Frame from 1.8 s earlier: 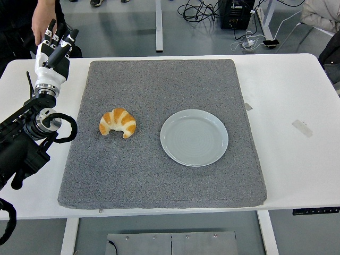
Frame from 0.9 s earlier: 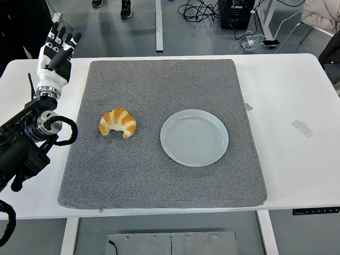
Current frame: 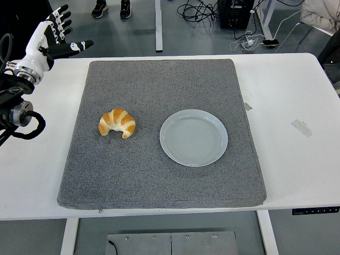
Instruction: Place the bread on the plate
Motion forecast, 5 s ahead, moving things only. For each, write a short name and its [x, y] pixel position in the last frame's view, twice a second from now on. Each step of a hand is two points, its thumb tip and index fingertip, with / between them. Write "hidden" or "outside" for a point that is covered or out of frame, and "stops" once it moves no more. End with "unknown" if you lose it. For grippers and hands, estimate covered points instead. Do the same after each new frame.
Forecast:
croissant bread: [117, 122] [117, 122] [117, 122] [117, 122] [117, 122] [117, 122] [117, 122] [118, 122] [118, 120] [120, 110] [125, 93]
black and white robot hand: [92, 43]/[67, 6] [97, 67]/[86, 18] [109, 103]/[113, 53] [105, 118]/[118, 73] [102, 132]/[123, 90] [109, 134]/[129, 95] [114, 138]/[134, 100] [117, 136]/[135, 103] [121, 132]/[135, 112] [124, 121]/[135, 105] [129, 103]/[141, 86]

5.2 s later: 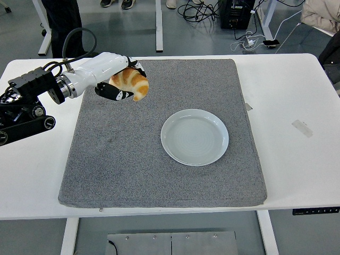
croissant bread: [129, 83] [162, 97] [178, 110] [189, 128] [188, 136] stops
black and white robot hand: [133, 94]/[146, 76] [164, 108]/[180, 92] [181, 120]/[197, 105] [191, 137]/[206, 123] [189, 144]/[205, 130] [190, 143]/[209, 122] [190, 142]/[216, 104] [183, 102]/[202, 52] [144, 26]/[122, 0] [108, 21]/[80, 0] [81, 21]/[55, 7]

